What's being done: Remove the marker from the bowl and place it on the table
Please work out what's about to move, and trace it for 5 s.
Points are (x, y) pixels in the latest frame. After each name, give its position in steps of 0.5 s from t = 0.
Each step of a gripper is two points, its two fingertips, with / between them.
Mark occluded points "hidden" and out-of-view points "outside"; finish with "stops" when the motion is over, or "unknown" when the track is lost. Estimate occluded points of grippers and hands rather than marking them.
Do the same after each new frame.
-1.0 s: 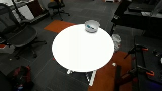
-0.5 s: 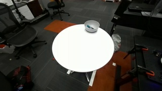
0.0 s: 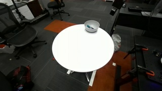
gripper: (118, 8)/(112, 14) (111, 2)/(104, 6) (104, 6)/(97, 9) (101, 11)/(94, 14) (99, 15)/(93, 19) (97, 18)/(92, 22) (96, 21)/(91, 24) (96, 23)/(90, 26) (95, 23)/(89, 26) (94, 24)/(89, 27) (93, 26)/(89, 28)

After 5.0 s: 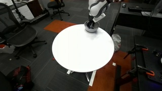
teal and black marker: (91, 27) (91, 27) (91, 26) (91, 22) (91, 20) (89, 29) (87, 41) (85, 47) (84, 50) (83, 53) (81, 55)
gripper: (93, 26)/(89, 28) (92, 27)/(91, 28) (91, 26)/(90, 27) (90, 21)/(88, 21) (90, 19)/(89, 20) (88, 27)/(86, 28) (85, 41)/(83, 42) (82, 47)/(81, 48) (82, 51)/(80, 52) (82, 50)/(80, 52) (83, 48)/(77, 52)

